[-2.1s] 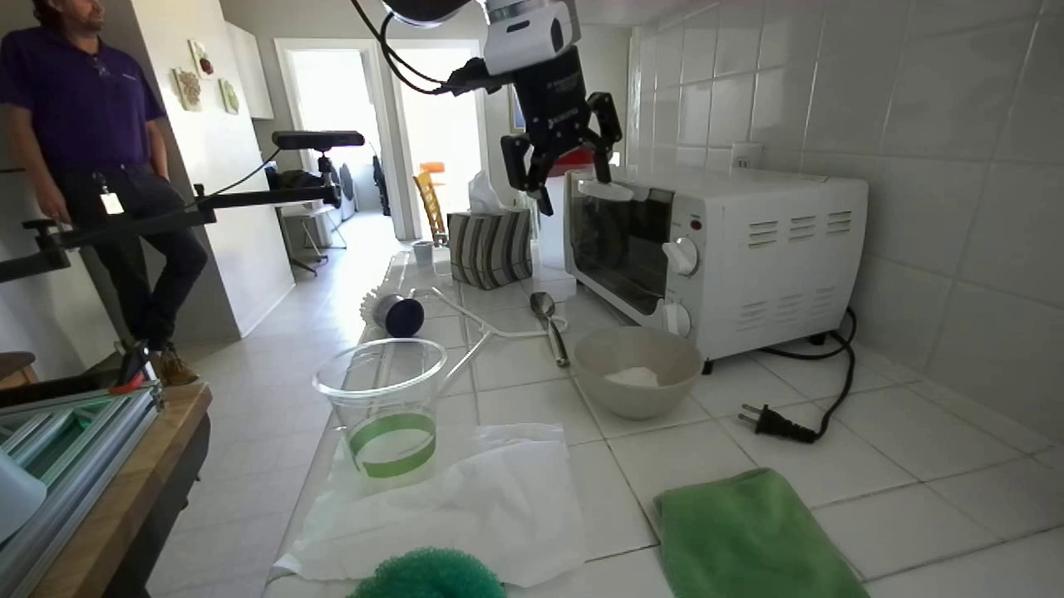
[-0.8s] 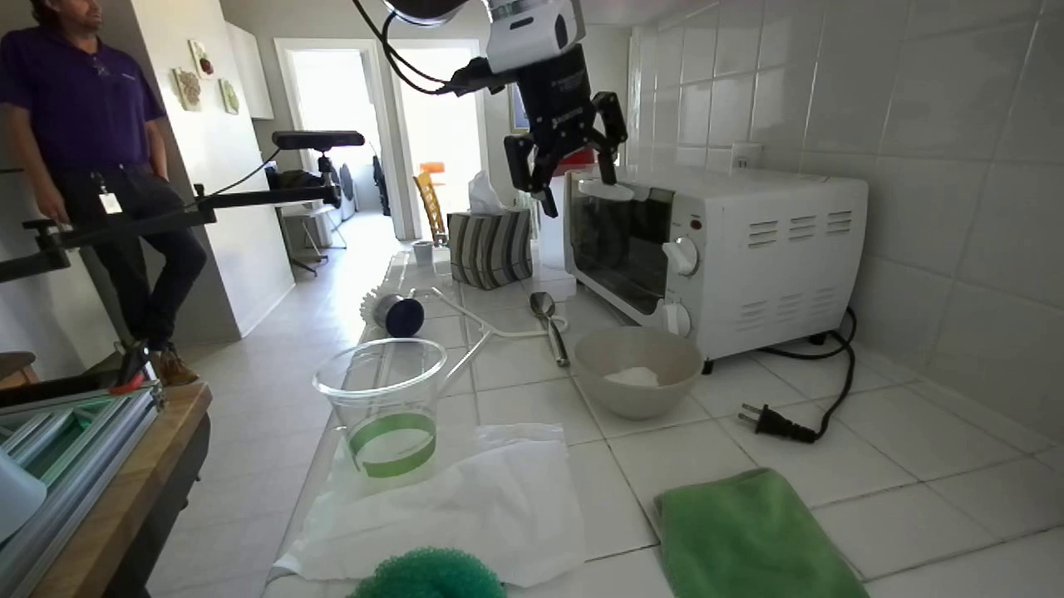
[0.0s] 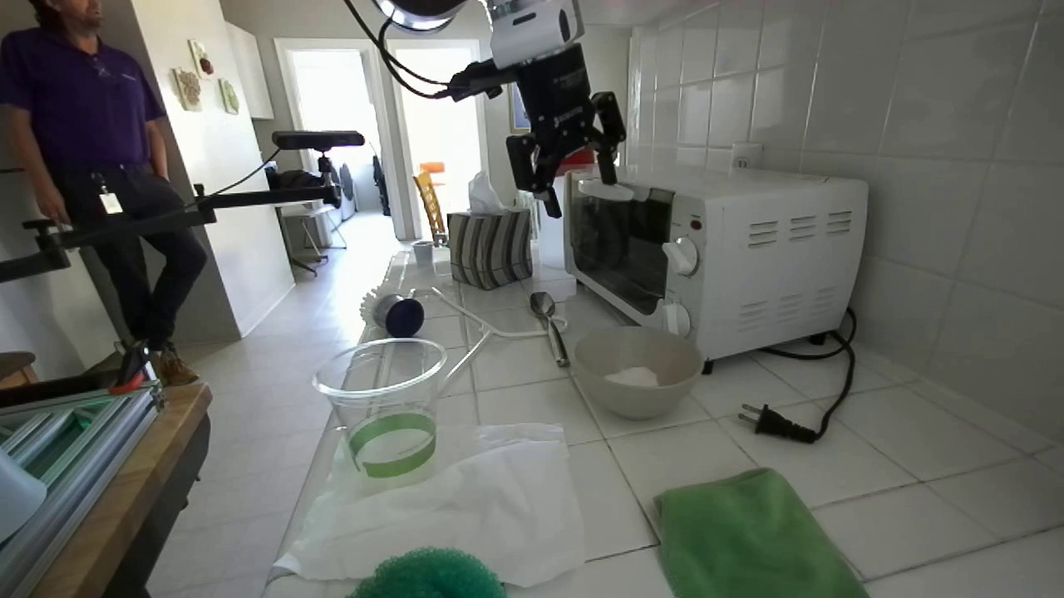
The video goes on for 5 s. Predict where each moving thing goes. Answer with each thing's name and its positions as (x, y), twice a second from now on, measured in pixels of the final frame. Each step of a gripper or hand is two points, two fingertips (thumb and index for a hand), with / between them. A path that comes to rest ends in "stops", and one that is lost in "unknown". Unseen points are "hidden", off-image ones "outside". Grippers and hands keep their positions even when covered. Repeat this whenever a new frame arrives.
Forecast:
glass oven door: (617, 246) (617, 246) (616, 246) (615, 246) (614, 246) (610, 246) (602, 246) (592, 253) (582, 261) (576, 268) (571, 276)
gripper: (559, 216)/(609, 185) (565, 215)/(613, 183) (565, 217)/(614, 185) (582, 216)/(606, 199) (590, 222)/(590, 222) (586, 225)/(586, 225) (565, 222)/(565, 222) (540, 223)/(540, 223) (502, 233)/(502, 233) (482, 246)/(482, 246) (475, 254)/(475, 254)

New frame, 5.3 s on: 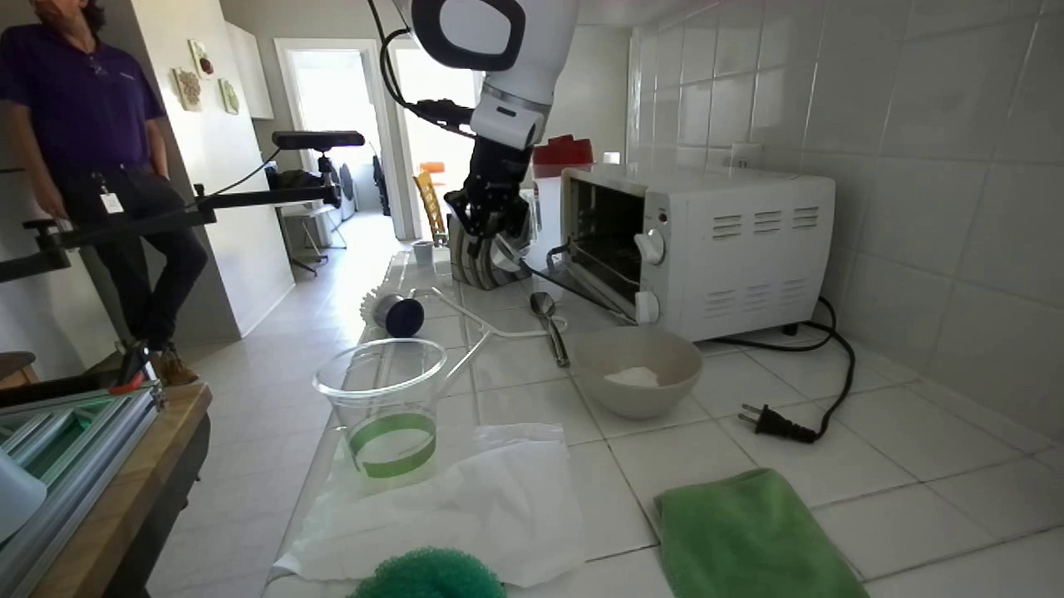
glass oven door: (567, 281) (567, 281) (566, 281) (565, 282) (560, 289) (549, 302) stops
human hand on the left: (66, 213)/(60, 223) (62, 215)/(56, 227) (71, 210)/(65, 224) (85, 209)/(80, 224) (87, 207)/(84, 222) (82, 211)/(78, 226) (41, 213)/(35, 226) (27, 216)/(23, 229) (26, 220)/(26, 234) (25, 224)/(28, 239) outside
human hand on the right: (161, 174)/(166, 189) (160, 174)/(165, 189) (167, 171)/(173, 186) (184, 169)/(190, 184) (197, 171)/(201, 186) (190, 174)/(194, 189) (157, 177)/(161, 192) (147, 180)/(152, 195) (148, 184)/(153, 199) (150, 187)/(155, 202) (129, 187)/(135, 203)
gripper: (474, 258)/(474, 258) (459, 250)/(459, 250) (443, 255)/(443, 255) (445, 257)/(445, 257) (443, 266)/(443, 266) (454, 280)/(454, 280) (442, 242)/(460, 243) (427, 220)/(463, 225) (420, 212)/(452, 216) (419, 207)/(444, 212) (426, 188)/(445, 194)

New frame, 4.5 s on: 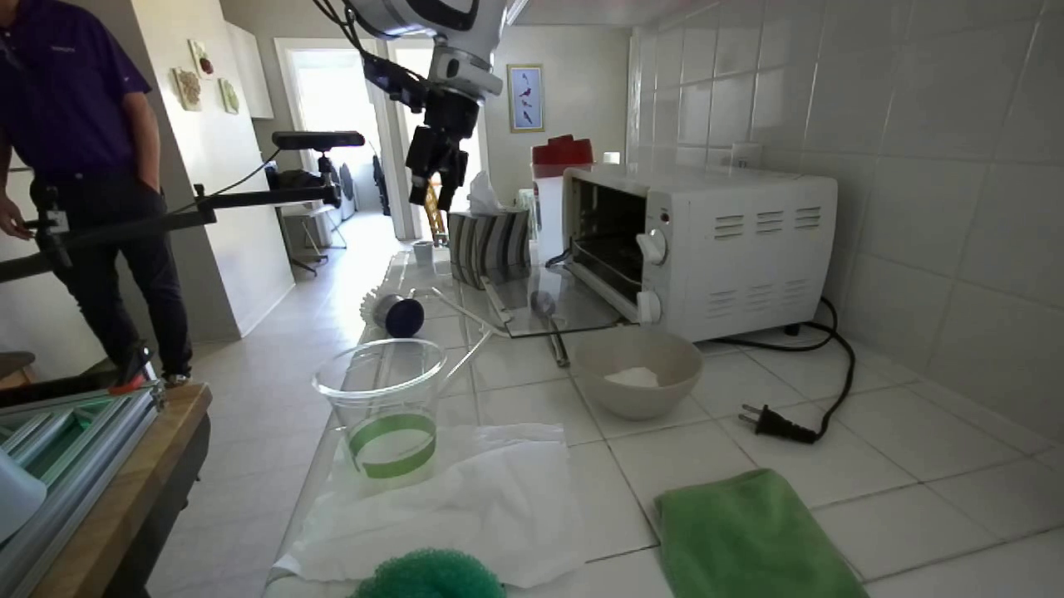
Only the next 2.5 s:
human hand on the right: (150, 188)/(155, 203) (128, 187)/(134, 203) (106, 186)/(113, 203) (89, 185)/(95, 201) stops
gripper: (420, 205)/(444, 211) (426, 188)/(446, 193) (451, 199)/(465, 192) (454, 197)/(455, 183) (432, 195)/(440, 178) (410, 190)/(424, 176)

